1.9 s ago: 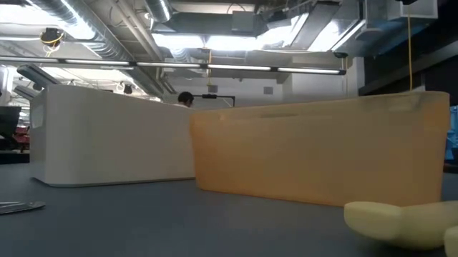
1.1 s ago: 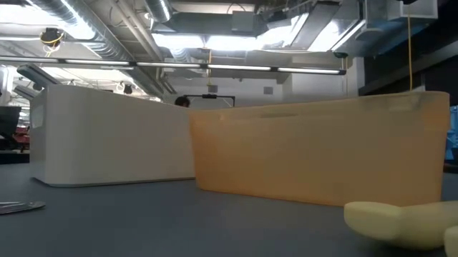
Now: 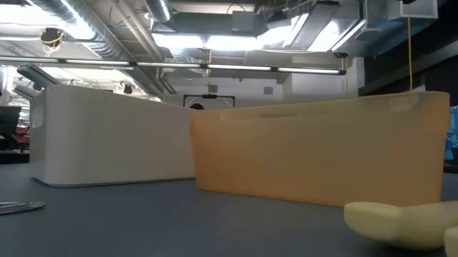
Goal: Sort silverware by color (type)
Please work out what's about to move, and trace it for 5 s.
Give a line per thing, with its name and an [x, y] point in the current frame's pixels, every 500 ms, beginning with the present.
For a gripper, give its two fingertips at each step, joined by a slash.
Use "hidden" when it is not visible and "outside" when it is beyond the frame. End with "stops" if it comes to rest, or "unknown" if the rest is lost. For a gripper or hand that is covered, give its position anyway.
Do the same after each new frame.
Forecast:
teal-handled utensil: hidden hidden hidden hidden hidden hidden hidden hidden [77, 43] [74, 50] [72, 73]

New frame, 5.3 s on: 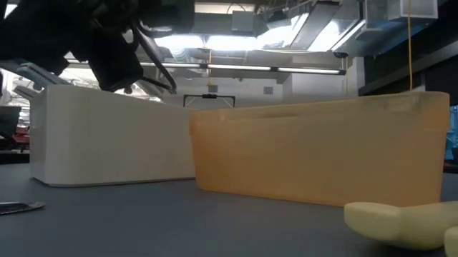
robot's left gripper: outside outside/[5, 68] outside/[7, 50] [13, 35]/[25, 20] outside outside outside outside outside outside outside

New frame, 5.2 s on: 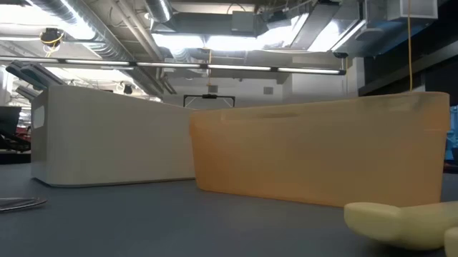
yellow-handled knife: [15, 204] [15, 205] [29, 188] [50, 141] hidden hidden [361, 6] [334, 25] [317, 36] stops
robot's left gripper: outside outside outside outside outside outside outside [312, 23]/[317, 9] [312, 33]/[315, 21] stops
robot's right gripper: outside outside outside outside outside outside outside outside [325, 18]/[310, 16] [316, 48]/[304, 42] [313, 47]/[308, 44]

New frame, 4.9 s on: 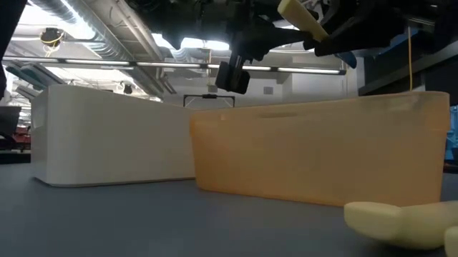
yellow-handled knife: [318, 33] [321, 36] [320, 35] [323, 26] [316, 16] [299, 6] [295, 4] stops
robot's left gripper: [311, 30]/[315, 18] [311, 31]/[314, 19] [311, 35]/[316, 13] [293, 26]/[294, 5] [253, 19]/[254, 6] outside outside outside outside outside outside
robot's right gripper: [315, 48]/[306, 44] [313, 49]/[313, 48] [313, 46]/[313, 45] [315, 40]/[314, 40] [289, 5]/[288, 5] outside outside outside outside stops

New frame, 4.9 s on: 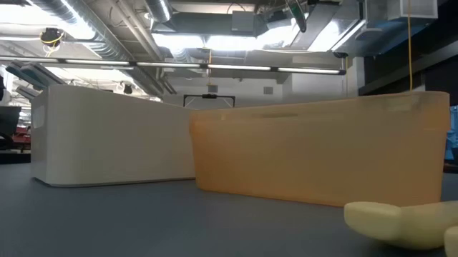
yellow-handled knife: [293, 4] [292, 4] [281, 8] [251, 37] [218, 75] [192, 104] hidden hidden hidden hidden hidden
robot's left gripper: outside outside outside [250, 2]/outside [220, 63]/[222, 61] [208, 86]/[209, 85] [217, 118]/[218, 117] [216, 123]/[219, 122] [216, 123]/[222, 120] [217, 115]/[223, 111] [218, 105]/[224, 100]
robot's right gripper: outside outside outside outside [296, 4]/[298, 15] [296, 4]/[298, 14] [296, 4]/[298, 15] [298, 8]/[299, 18] [298, 10]/[300, 20] [290, 30]/[296, 39] [287, 75]/[296, 79]

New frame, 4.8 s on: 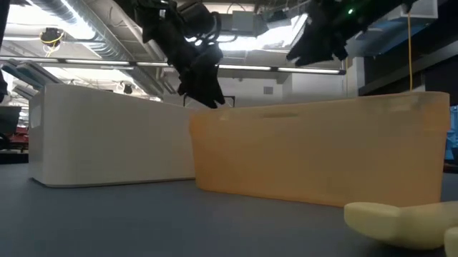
robot's right gripper: [288, 57]/[296, 63] [286, 105]/[296, 106] [289, 131]/[300, 134] [292, 134]/[303, 139] [292, 155]/[304, 159] [293, 165]/[304, 167] [294, 166]/[302, 167] [299, 168]/[303, 168] [302, 169]/[302, 169] [298, 167]/[299, 167] [285, 154]/[285, 154]

